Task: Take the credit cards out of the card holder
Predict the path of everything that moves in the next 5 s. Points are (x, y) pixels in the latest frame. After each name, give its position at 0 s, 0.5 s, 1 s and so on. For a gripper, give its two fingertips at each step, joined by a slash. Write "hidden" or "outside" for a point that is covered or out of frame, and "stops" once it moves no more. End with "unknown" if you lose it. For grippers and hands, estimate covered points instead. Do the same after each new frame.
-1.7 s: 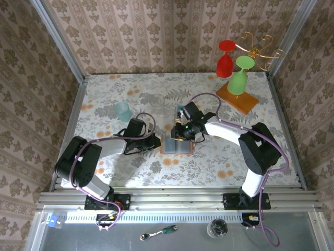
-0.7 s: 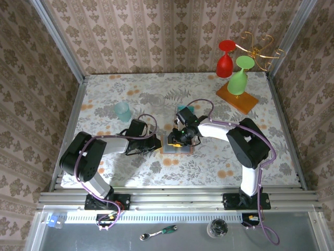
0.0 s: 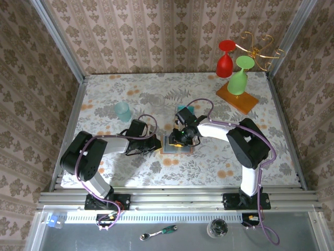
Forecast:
robot's left gripper: (162, 147)/(162, 147) (161, 147)/(162, 147) (161, 146)/(162, 146) (163, 142)/(165, 140) (168, 142)/(170, 140) (166, 143)/(170, 141) (169, 143)/(172, 142) (172, 139)/(175, 138) (178, 139)/(180, 138) (183, 137)/(186, 136) (183, 135)/(186, 133)
robot's right gripper: (170, 143)/(175, 144) (172, 143)/(176, 144) (173, 145)/(178, 146) (174, 145)/(178, 146) (174, 145)/(178, 146) (175, 145)/(178, 146) (174, 145)/(178, 146) (176, 140)/(180, 141) (184, 136)/(188, 137) (187, 135)/(192, 137) (188, 135)/(192, 137)

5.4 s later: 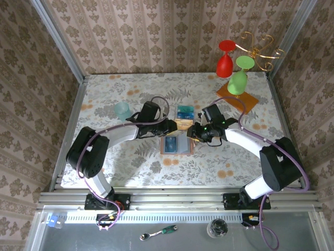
robot's left gripper: (175, 130)/(178, 129) (169, 137)/(172, 135) (169, 137)/(172, 135) (169, 137)/(172, 136) (168, 137)/(171, 135) (167, 140)/(169, 139) (164, 144)/(164, 144) stops
robot's right gripper: (187, 135)/(192, 137) (183, 139)/(187, 141) (178, 141)/(180, 142) (181, 142)/(182, 142) (191, 143)/(195, 143) (183, 139)/(187, 139) (174, 141)/(177, 142) stops

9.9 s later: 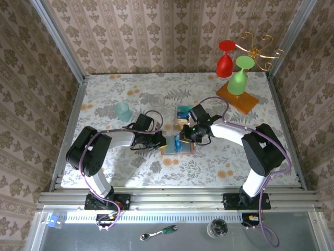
blue credit card: (178, 143) (181, 143) (184, 135) (185, 126) (186, 116) stops
robot's left gripper: (166, 145)/(166, 145) (166, 145)/(167, 144) (167, 142)/(167, 142) (165, 139)/(165, 139) (161, 139)/(161, 139) (159, 139)/(159, 139) (158, 139)/(158, 139) (159, 138)/(159, 138) (160, 137)/(160, 136) (162, 141)/(163, 141) (162, 145)/(163, 145)
robot's right gripper: (180, 139)/(182, 139) (183, 139)/(183, 139) (184, 131)/(184, 131) (188, 125)/(188, 124) (186, 114)/(186, 114) (185, 110)/(185, 109) (185, 113)/(186, 111) (186, 114)/(187, 112) (179, 121)/(182, 119) (177, 132)/(180, 132) (174, 136)/(177, 137)

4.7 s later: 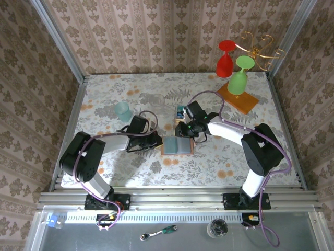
robot's left gripper: (163, 143)/(163, 143) (162, 145)/(163, 145) (162, 146)/(162, 146) (162, 146)/(162, 146) (162, 146)/(163, 145) (162, 145)/(163, 145) (162, 145)/(162, 145) (162, 142)/(163, 141) (165, 139)/(167, 137) (166, 140)/(168, 138) (169, 141)/(170, 139)
robot's right gripper: (176, 134)/(179, 134) (172, 139)/(176, 140) (169, 141)/(173, 141) (168, 143)/(172, 144) (169, 144)/(174, 145) (172, 143)/(177, 144) (174, 144)/(178, 144) stops

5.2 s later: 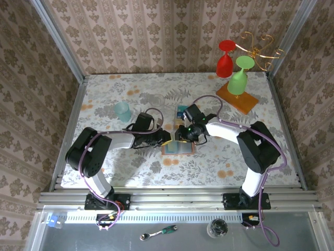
robot's left gripper: (170, 140)/(172, 139) (176, 139)/(178, 138) (183, 138)/(186, 136) (185, 139)/(189, 137) (187, 138)/(190, 136) (176, 136)/(179, 134) (168, 140)/(169, 140) (166, 143)/(166, 143) (166, 143)/(166, 143) (167, 144)/(167, 143) (168, 145)/(168, 145)
robot's right gripper: (176, 139)/(180, 140) (183, 133)/(187, 134) (189, 132)/(193, 134) (192, 133)/(197, 135) (192, 134)/(197, 135) (183, 135)/(187, 136) (175, 140)/(178, 141) (173, 143)/(176, 144) (174, 143)/(177, 144) stops

